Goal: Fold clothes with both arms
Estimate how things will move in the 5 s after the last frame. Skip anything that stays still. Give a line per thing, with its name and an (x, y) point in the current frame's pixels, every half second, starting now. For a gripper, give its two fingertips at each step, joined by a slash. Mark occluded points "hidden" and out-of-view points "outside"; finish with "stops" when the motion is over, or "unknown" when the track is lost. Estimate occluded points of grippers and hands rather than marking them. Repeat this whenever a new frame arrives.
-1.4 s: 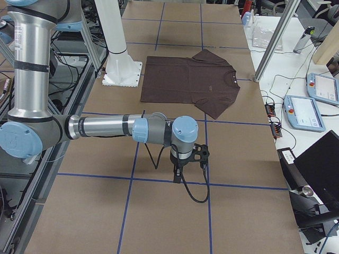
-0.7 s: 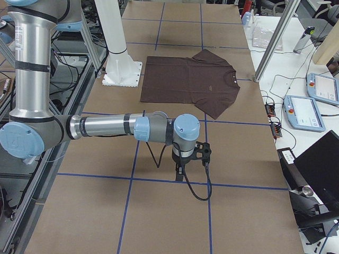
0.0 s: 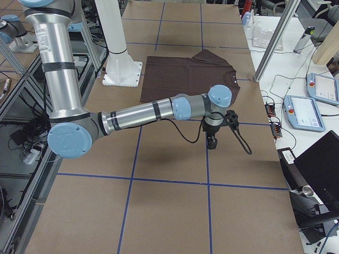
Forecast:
robot's right gripper: (205, 131)/(209, 147) (213, 109)/(217, 123) (220, 103)/(222, 115) (216, 107)/(218, 118) (214, 109)/(216, 120) (214, 111)/(216, 121) (214, 114)/(215, 120) (215, 115)/(215, 115) (218, 103)/(218, 103) (214, 84)/(214, 84) (211, 79)/(212, 82)

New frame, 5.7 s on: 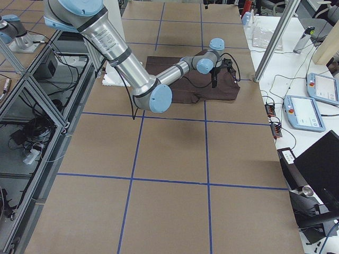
robot's left gripper: (207, 5)/(206, 9) (203, 26)/(204, 31) (203, 40)/(205, 45) (205, 44)/(207, 49) (205, 46)/(207, 51) (205, 48)/(207, 53) (205, 49)/(206, 53) (206, 51)/(206, 51) (206, 52)/(206, 52) (208, 61)/(208, 61) (209, 67)/(209, 67)
robot's right gripper: (212, 77)/(213, 87) (209, 85)/(213, 96) (207, 92)/(212, 103) (205, 92)/(209, 102) (205, 90)/(209, 101) stops

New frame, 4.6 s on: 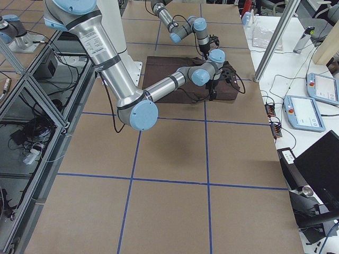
robot's left gripper: (208, 64)/(208, 64) (209, 68)/(209, 68) (207, 64)/(209, 68) (197, 50)/(197, 56) (190, 42)/(190, 48) (187, 39)/(186, 44) (187, 38)/(186, 44) (187, 38)/(186, 44) (187, 38)/(186, 44) (185, 39)/(185, 44) (165, 46)/(167, 51)
robot's right gripper: (207, 89)/(211, 100) (207, 89)/(211, 100) (206, 90)/(209, 100) (189, 90)/(189, 101) (163, 90)/(161, 101) (148, 95)/(146, 105) (145, 97)/(143, 106) (145, 98)/(143, 105) (144, 101)/(144, 102) (144, 99)/(144, 99) (145, 93)/(145, 93)

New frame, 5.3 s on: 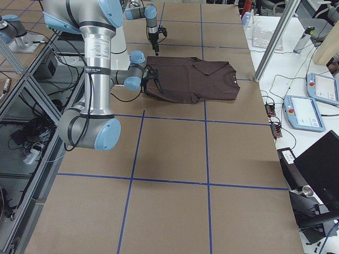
dark brown T-shirt: (190, 79) (190, 79) (190, 79) (190, 79) (190, 79) (190, 79) (190, 79) (188, 79) (184, 78) (180, 77) (183, 77)
robot's left gripper: (154, 50)/(156, 56) (148, 53)/(151, 58) (147, 54)/(150, 60) (147, 55)/(149, 60) (147, 56)/(149, 60) (147, 56)/(149, 60) (147, 57)/(148, 59) (148, 57)/(148, 57) (145, 47)/(145, 48) (139, 41)/(139, 41) (155, 43)/(155, 43)
robot's right gripper: (145, 91)/(145, 91) (146, 90)/(146, 90) (146, 90)/(146, 90) (147, 90)/(147, 90) (147, 90)/(147, 90) (147, 90)/(147, 90) (148, 90)/(148, 90) (147, 90)/(147, 90) (142, 87)/(142, 87) (136, 83)/(136, 83) (158, 80)/(158, 81)

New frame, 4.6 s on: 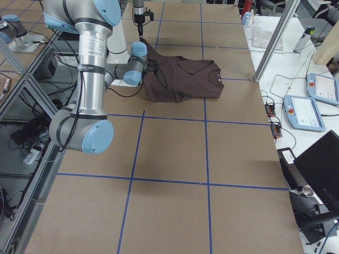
dark brown T-shirt: (179, 77) (185, 77) (190, 77) (193, 77) (196, 77) (198, 77) stops
robot's left gripper: (141, 40)/(141, 41) (161, 44)/(161, 44) (175, 44)/(175, 44) (187, 44)/(187, 44) (202, 47)/(202, 47) (207, 50)/(207, 50) (208, 50)/(208, 51) (210, 50)/(210, 51) (211, 51)/(211, 51) (211, 50)/(211, 51) (210, 46)/(212, 51)
robot's right gripper: (140, 82)/(140, 83) (165, 80)/(165, 81) (188, 86)/(188, 86) (203, 89)/(203, 89) (210, 91)/(210, 91) (214, 92)/(214, 93) (218, 93)/(218, 93) (222, 92)/(222, 92) (223, 91)/(223, 91) (223, 91)/(223, 93) (215, 88)/(219, 97)

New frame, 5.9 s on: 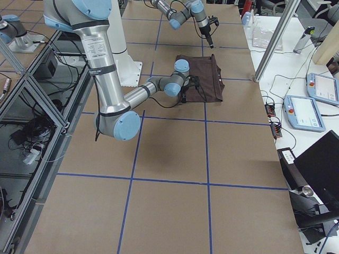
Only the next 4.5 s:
dark brown T-shirt: (200, 79) (200, 79) (200, 79) (191, 82) (181, 86) (173, 89) (169, 90) stops
robot's left gripper: (209, 42)/(212, 48) (209, 42)/(212, 48) (209, 42)/(212, 48) (209, 42)/(212, 47) (208, 40)/(210, 46) (206, 40)/(208, 45) (198, 45)/(200, 50) (180, 55)/(185, 59) (169, 59)/(175, 64) (165, 61)/(170, 66)
robot's right gripper: (183, 92)/(184, 102) (179, 94)/(180, 103) (180, 96)/(180, 101) (179, 99)/(179, 100) (157, 98)/(157, 98) (130, 93)/(131, 94) (139, 75)/(142, 85) (163, 75)/(167, 86) (182, 69)/(187, 80) (183, 68)/(188, 78)

